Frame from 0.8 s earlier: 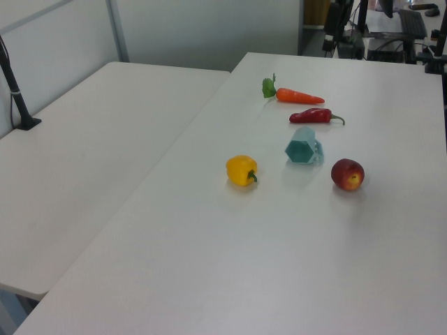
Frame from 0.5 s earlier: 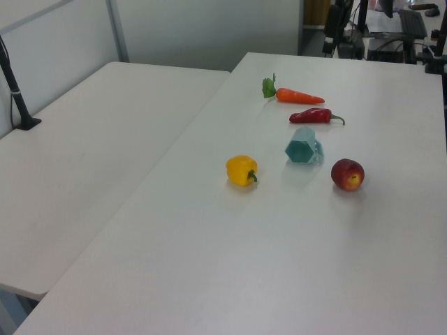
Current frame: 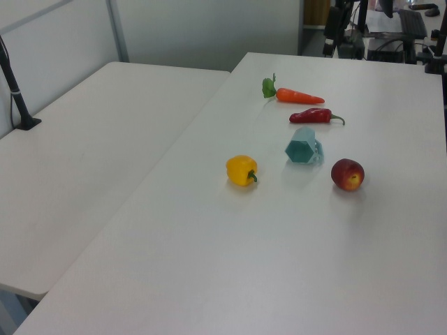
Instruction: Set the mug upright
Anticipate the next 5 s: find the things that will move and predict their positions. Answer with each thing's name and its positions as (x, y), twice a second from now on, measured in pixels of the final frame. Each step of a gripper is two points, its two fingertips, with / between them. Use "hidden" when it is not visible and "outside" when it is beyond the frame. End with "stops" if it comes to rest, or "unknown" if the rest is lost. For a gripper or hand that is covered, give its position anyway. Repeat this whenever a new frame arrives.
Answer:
teal hexagonal mug: (304, 147) (304, 147) (304, 147) (304, 147) (304, 147) (304, 147) (304, 145) (308, 142) (312, 137) (310, 132) (298, 135)
gripper: (335, 46)/(326, 55) (335, 47)/(326, 58) (327, 63)/(316, 81) (312, 97)/(301, 124) (306, 112)/(296, 141) (303, 116)/(294, 144) (305, 119)/(297, 147) (315, 116)/(309, 142) (315, 123)/(314, 131) (315, 127)/(315, 129) (300, 128)/(299, 129)

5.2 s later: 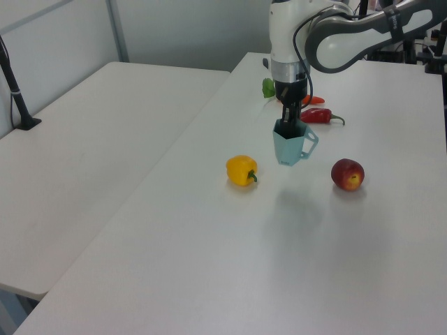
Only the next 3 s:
teal hexagonal mug: (293, 142) (287, 170) (284, 178) stops
gripper: (292, 139)/(292, 140) (283, 167)/(283, 168) (285, 173)/(284, 177) (281, 149)/(280, 164) (317, 74)/(308, 86) (356, 34)/(347, 43) (339, 39)/(334, 48)

